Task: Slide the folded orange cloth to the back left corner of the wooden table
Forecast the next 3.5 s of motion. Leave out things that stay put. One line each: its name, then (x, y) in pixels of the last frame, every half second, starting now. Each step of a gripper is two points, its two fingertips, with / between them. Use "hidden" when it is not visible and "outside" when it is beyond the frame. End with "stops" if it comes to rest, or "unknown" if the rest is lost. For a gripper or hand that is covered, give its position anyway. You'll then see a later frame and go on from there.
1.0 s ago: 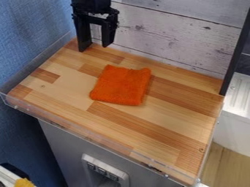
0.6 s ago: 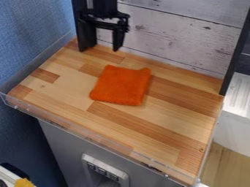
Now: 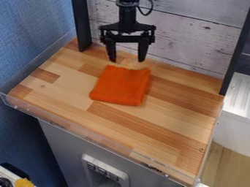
folded orange cloth: (121, 85) (121, 85) (121, 85) (121, 85) (121, 85) (119, 83) (111, 70) (102, 62)
black robot gripper: (113, 62)/(141, 62) (115, 69)/(138, 66) (122, 75)/(129, 73) (124, 83)/(130, 82) (127, 92)/(131, 92) (121, 90)/(125, 90) (109, 78)/(113, 78) (96, 70)/(100, 69)

